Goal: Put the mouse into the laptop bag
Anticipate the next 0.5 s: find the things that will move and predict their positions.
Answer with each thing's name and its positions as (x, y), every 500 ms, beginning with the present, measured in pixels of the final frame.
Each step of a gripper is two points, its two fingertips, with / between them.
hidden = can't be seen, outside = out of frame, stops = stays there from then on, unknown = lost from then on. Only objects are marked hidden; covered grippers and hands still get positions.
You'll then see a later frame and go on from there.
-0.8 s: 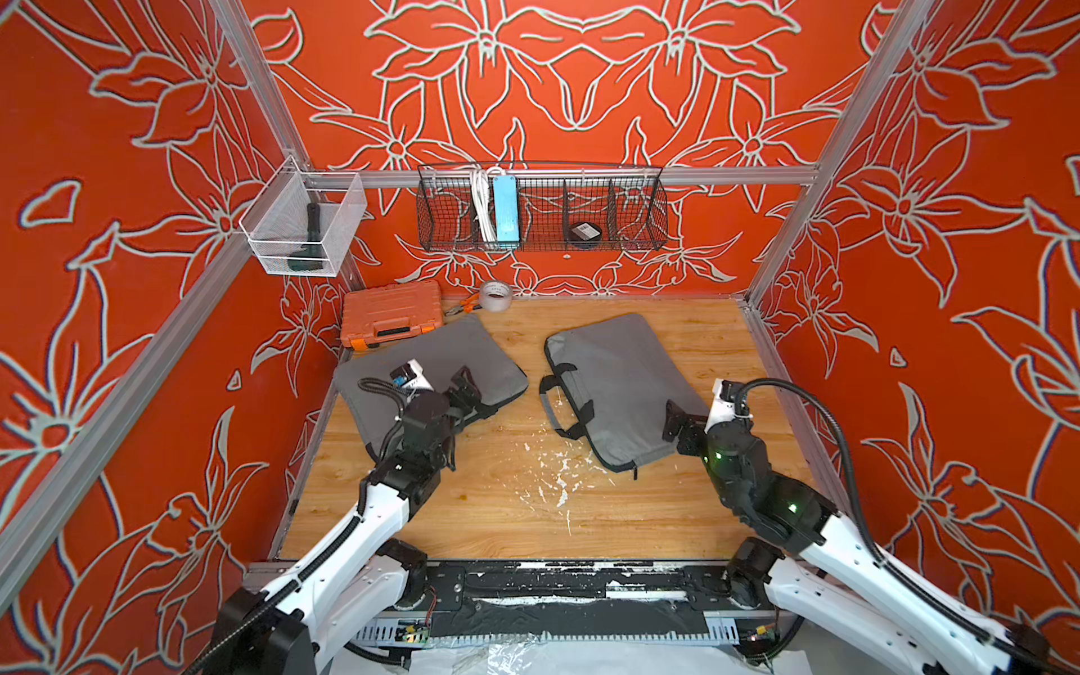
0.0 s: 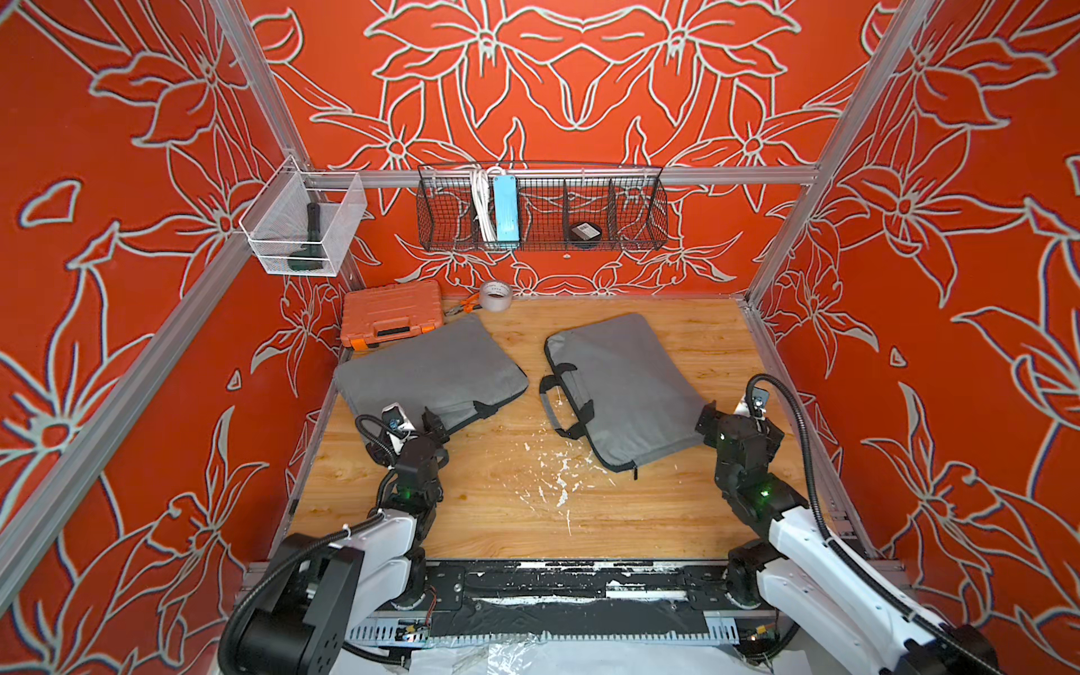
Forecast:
robot's left gripper: (386, 428)/(426, 409) (420, 406)/(460, 404)

